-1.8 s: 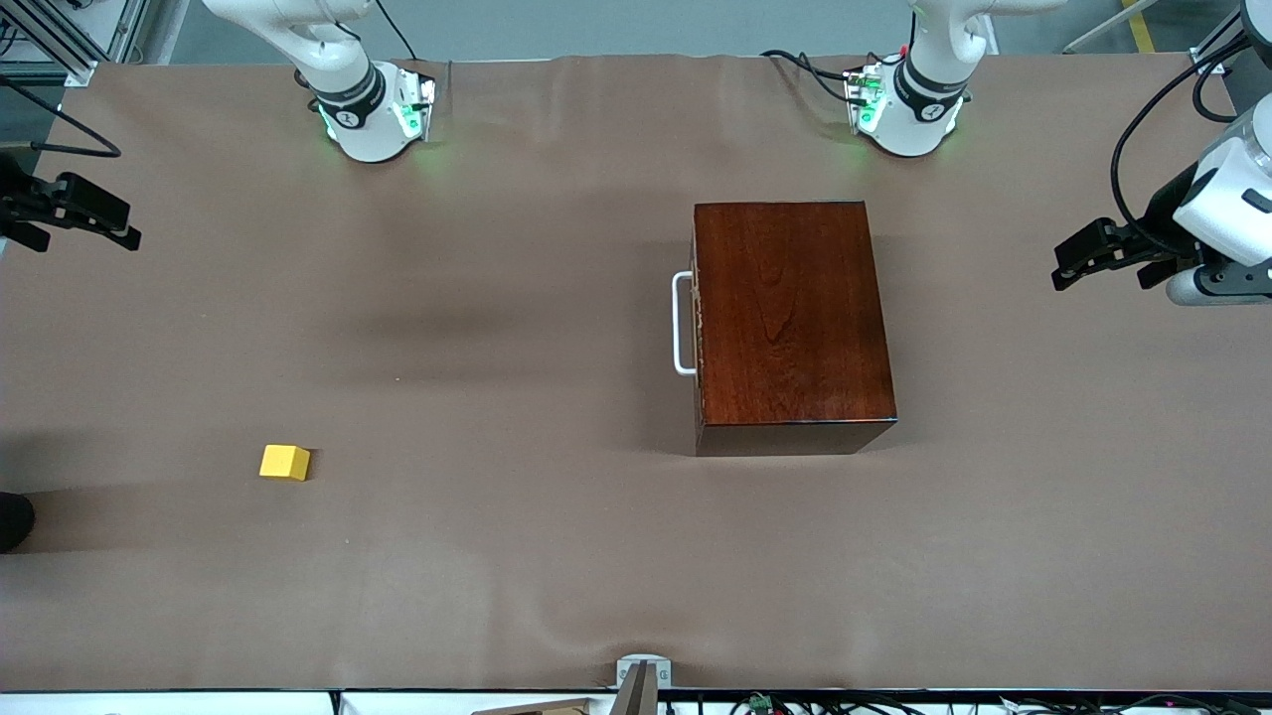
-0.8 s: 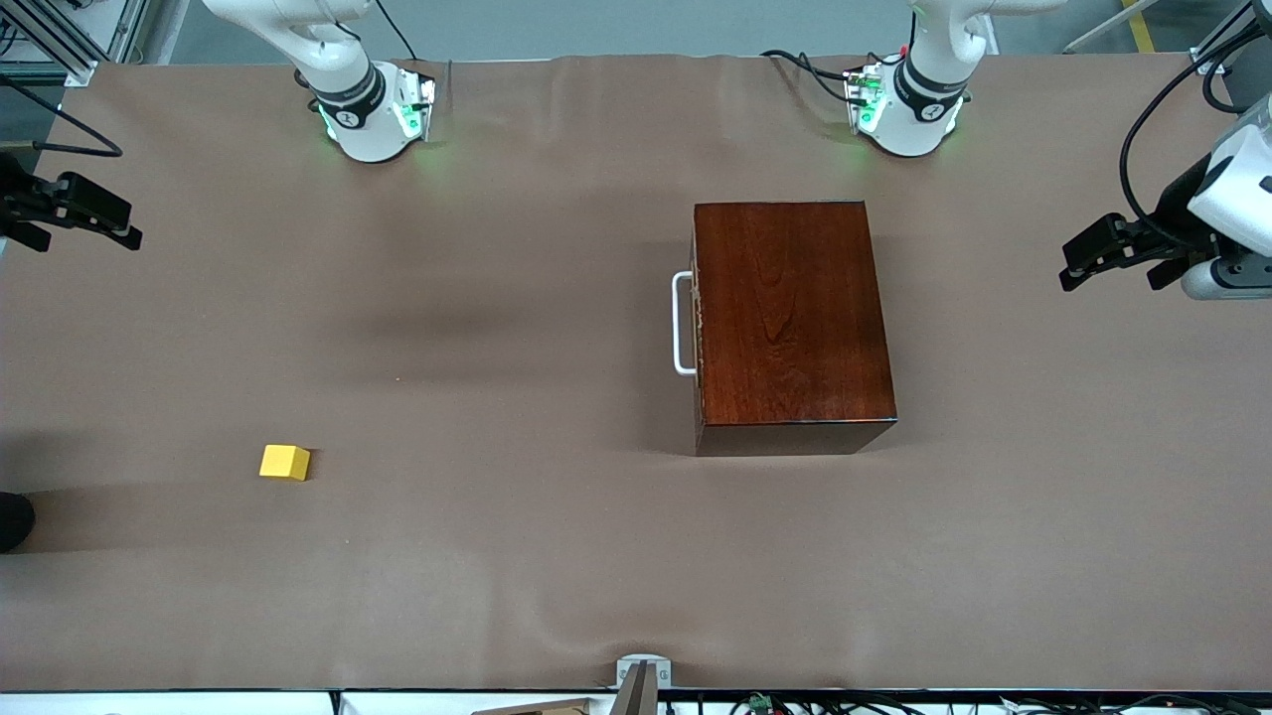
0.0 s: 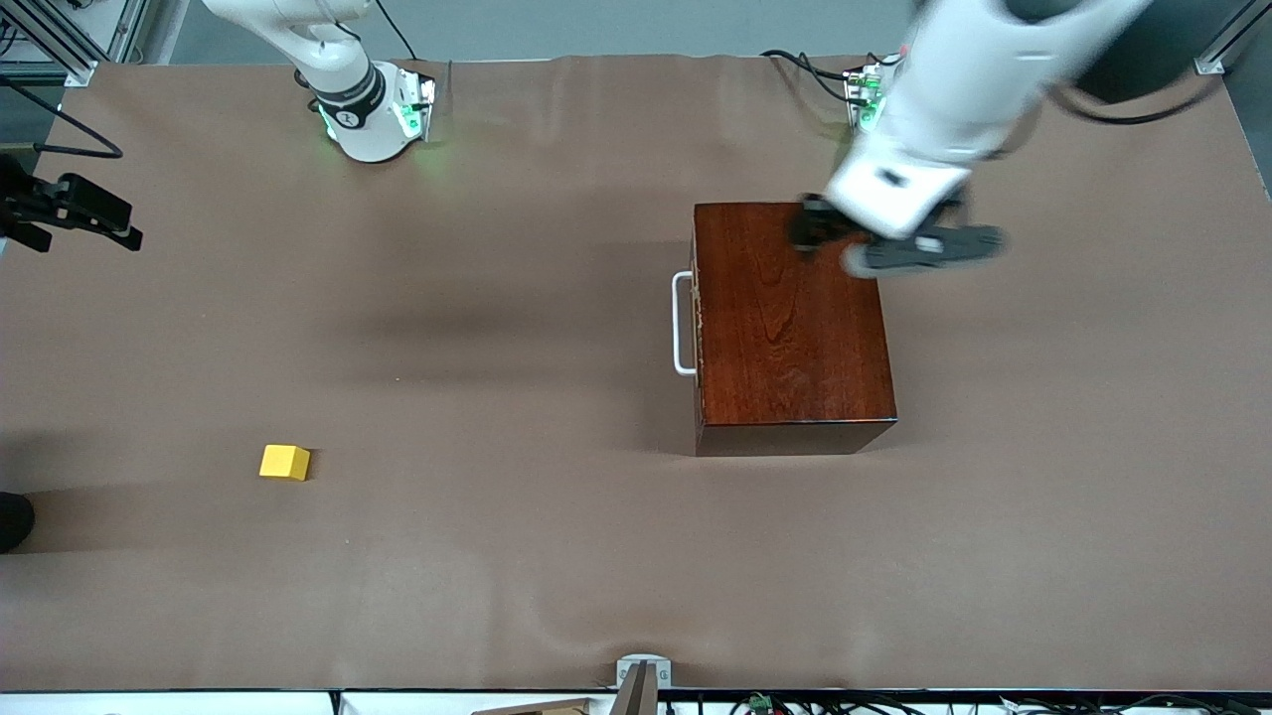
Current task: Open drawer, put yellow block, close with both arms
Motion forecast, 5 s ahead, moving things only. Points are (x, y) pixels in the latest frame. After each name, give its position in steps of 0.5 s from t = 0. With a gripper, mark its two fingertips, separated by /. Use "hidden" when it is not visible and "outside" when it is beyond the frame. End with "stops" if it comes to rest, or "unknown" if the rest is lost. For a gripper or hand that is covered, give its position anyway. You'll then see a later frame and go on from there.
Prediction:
yellow block: (284, 463) (284, 463) (284, 463) (284, 463) (284, 463) (284, 463) (281, 464) (273, 474) (257, 474) (240, 473) (235, 465)
wooden drawer with white handle: (777, 328) (777, 328) (777, 328) (777, 328) (777, 328) (777, 328) (776, 328) (775, 328) (765, 328) (754, 328) (737, 328)
robot's left gripper: (804, 256)/(881, 247) (643, 232)/(713, 223) (590, 247)/(652, 246) (612, 286)/(668, 286) (629, 305)/(682, 305) (624, 316)/(678, 315) (620, 322)/(674, 319) (620, 325)/(674, 321) (617, 334)/(671, 331) (599, 336)/(653, 333) (580, 331)/(635, 329)
robot's right gripper: (53, 245)/(137, 243) (86, 305)/(164, 303) (131, 381)/(201, 380) (157, 433)/(222, 430) (218, 464)/(275, 462) (241, 466)/(296, 464) (261, 461)/(300, 459) (260, 469)/(292, 468) (243, 467)/(276, 466) (226, 467)/(262, 463) (216, 459)/(254, 453)

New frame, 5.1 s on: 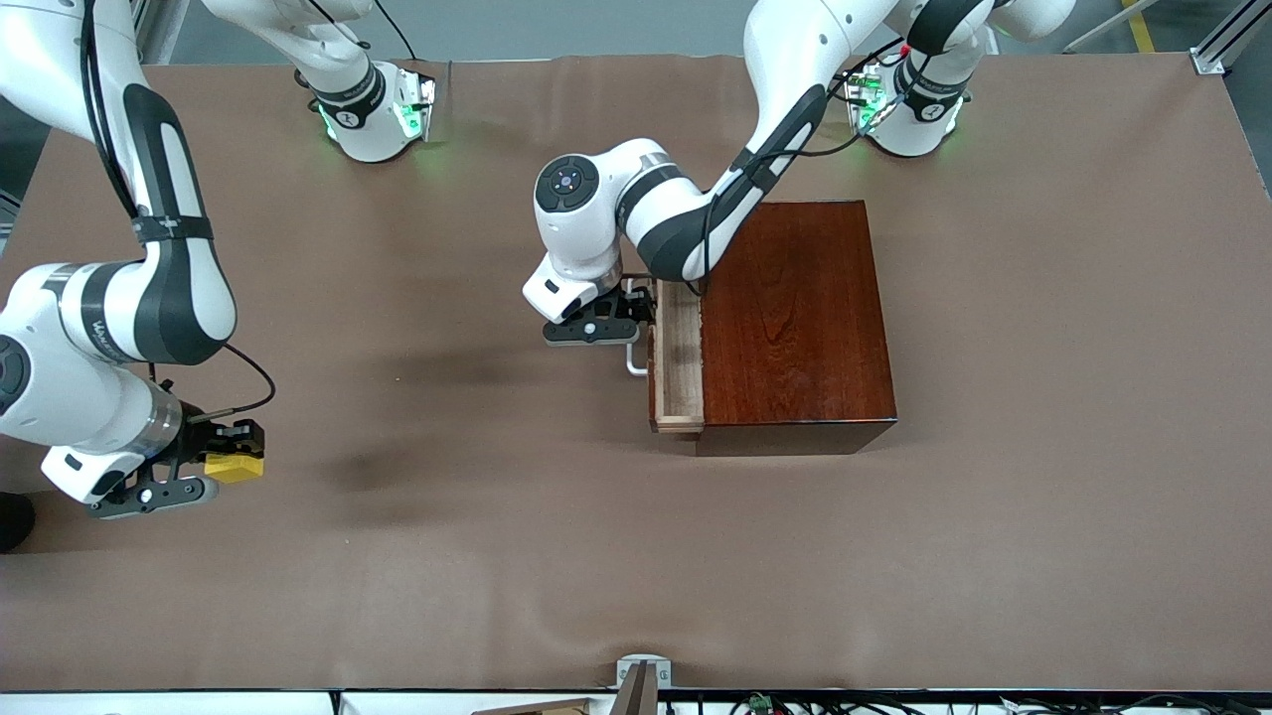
yellow block: (235, 463) (239, 465) (253, 461) (258, 457) (269, 452) (349, 429) (439, 404) (528, 380) (592, 361) (637, 348) (656, 340)
wooden drawer with white handle: (733, 328) (719, 328) (697, 328) (687, 328) stops
robot's left gripper: (576, 329)/(631, 327) (562, 329)/(618, 327) (544, 330)/(600, 330) (530, 328)/(587, 328) (527, 325)/(588, 320) (670, 323)/(738, 300) (914, 323)/(981, 293) (1006, 296)/(1077, 282) (1045, 298)/(1122, 300) stops
robot's right gripper: (219, 458)/(257, 452) (223, 460)/(261, 452) (236, 458)/(276, 447) (236, 456)/(275, 441) (245, 454)/(280, 432) (276, 453)/(304, 423) (395, 429)/(408, 392) (520, 395)/(519, 358) (597, 373)/(591, 339) (632, 362)/(626, 330) (653, 355)/(647, 325)

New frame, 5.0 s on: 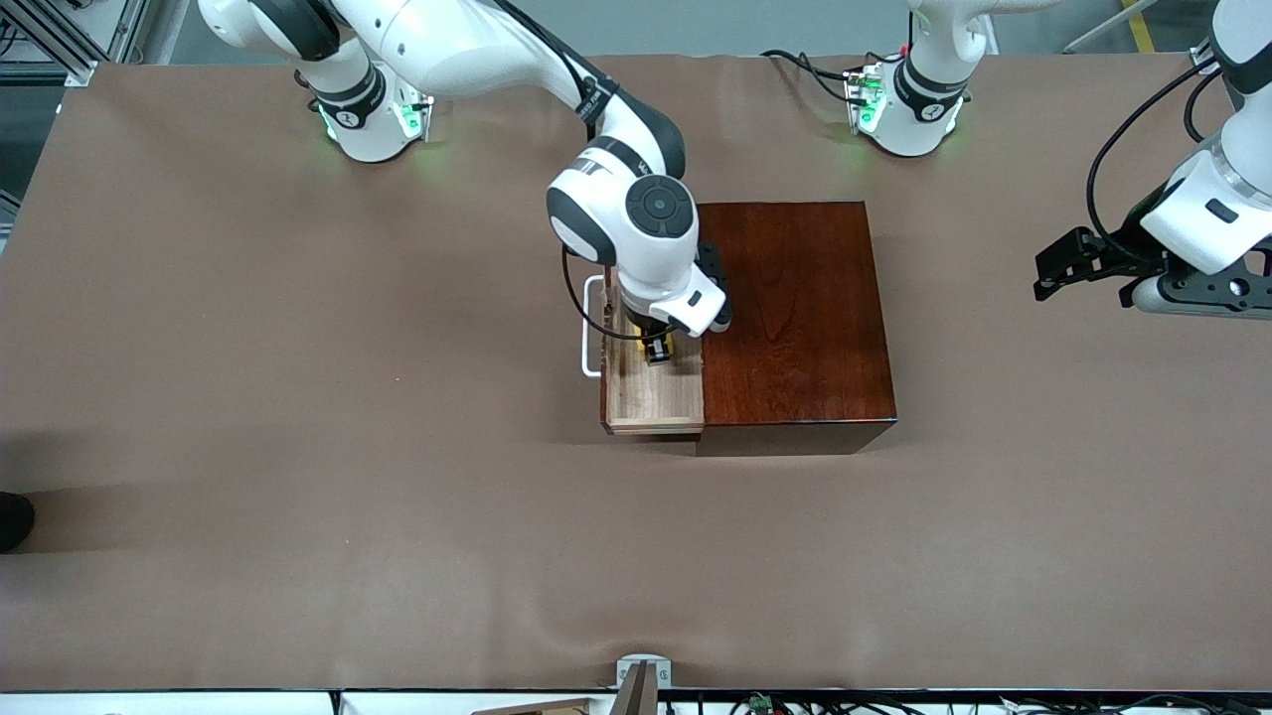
robot's left gripper: (1040, 295)/(1120, 301) (1040, 296)/(1120, 301) (1036, 295)/(1115, 301) (1027, 294)/(1107, 301) (1014, 293)/(1093, 299) (981, 284)/(1063, 294) (791, 228)/(865, 257) (663, 230)/(721, 273) (629, 257)/(658, 315) (572, 277)/(584, 336) (578, 328)/(591, 383)
robot's right gripper: (652, 355)/(646, 325) (657, 364)/(649, 315) (655, 355)/(653, 300) (576, 367)/(600, 309) (349, 382)/(413, 332) (169, 321)/(256, 297) (112, 274)/(195, 266) (103, 257)/(181, 260) (89, 260)/(167, 264) (74, 248)/(156, 248) (74, 250)/(156, 249)

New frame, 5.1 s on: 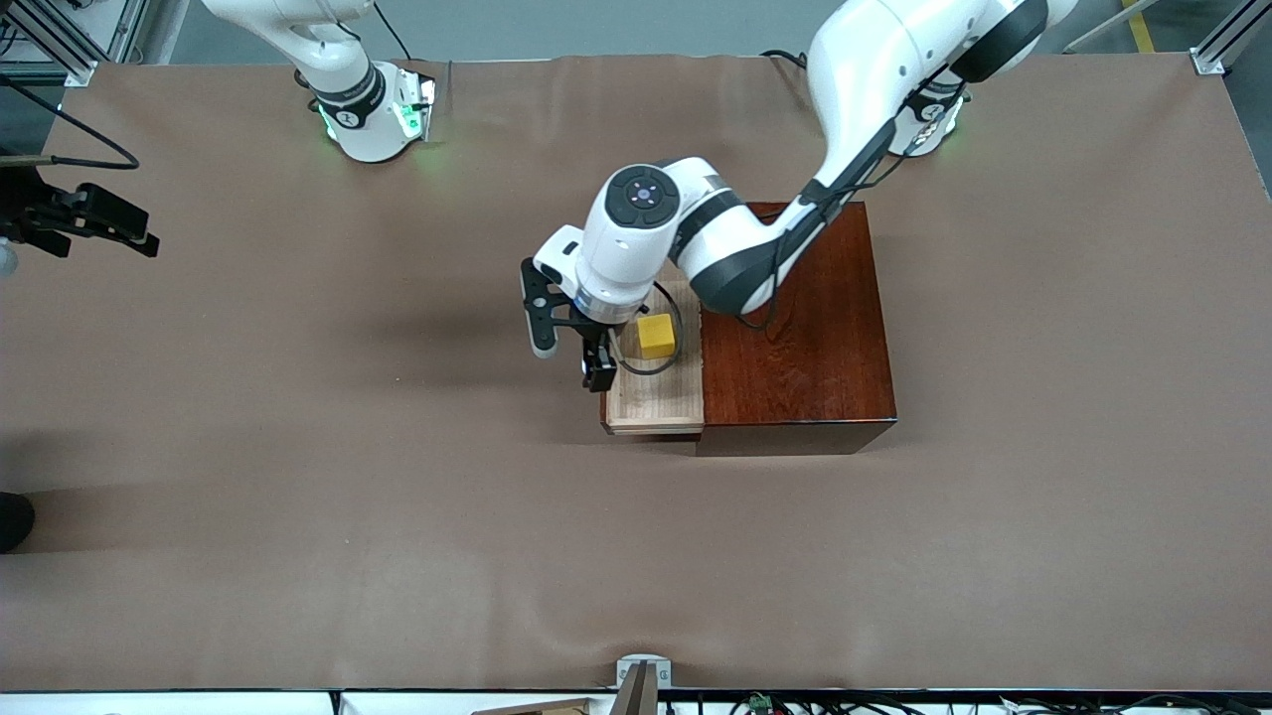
yellow block: (656, 336) (656, 336) (656, 336) (664, 336) (673, 336) (692, 336) hidden hidden hidden hidden hidden
wooden drawer with white handle: (686, 328) (686, 328) (686, 328) (695, 328) (704, 328) (727, 328) (772, 328) stops
robot's left gripper: (576, 328)/(588, 383) (556, 312)/(562, 365) (574, 306)/(578, 359) (593, 300)/(594, 353) (611, 305)/(612, 357) (639, 311)/(640, 364) (681, 321)/(684, 375) (690, 319)/(693, 373) (654, 323)/(690, 367) (802, 332)/(882, 354) (958, 315)/(1043, 318)

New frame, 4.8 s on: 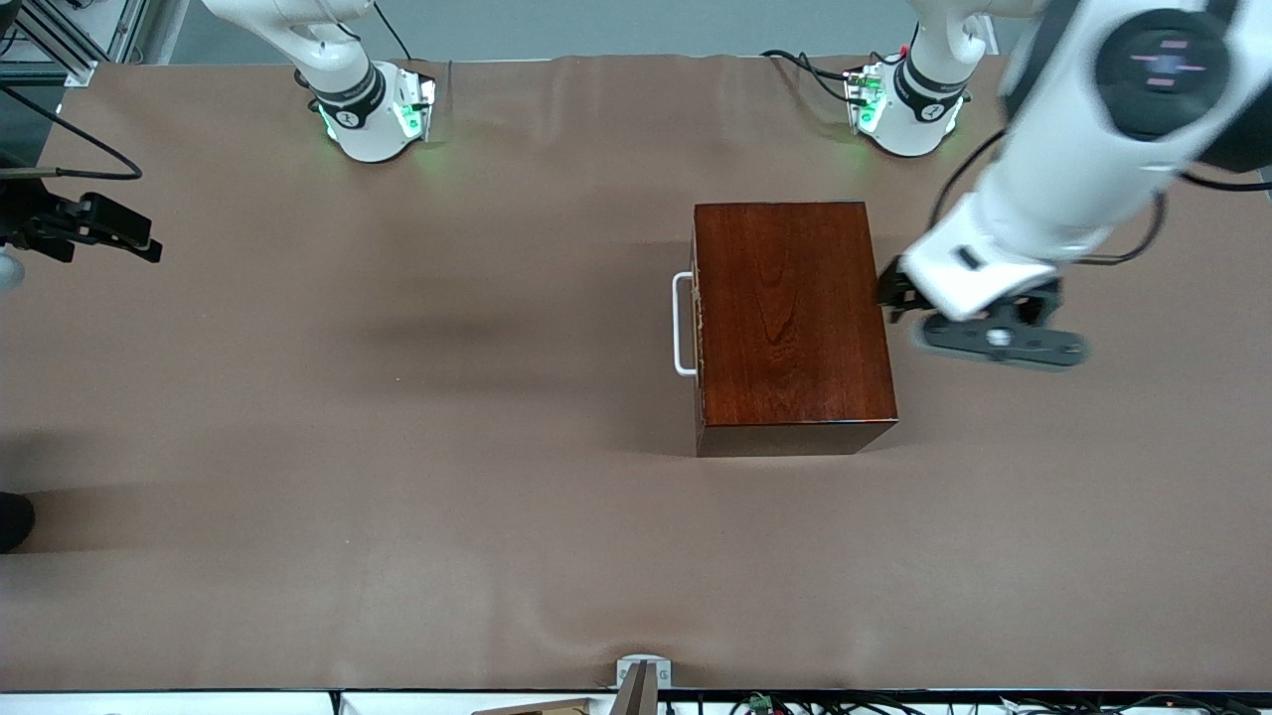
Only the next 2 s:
robot's left gripper: (897, 316)/(983, 329) (1024, 332)/(1106, 325) (1028, 302)/(1108, 298) (1041, 302)/(1121, 298) (1048, 303)/(1129, 298)

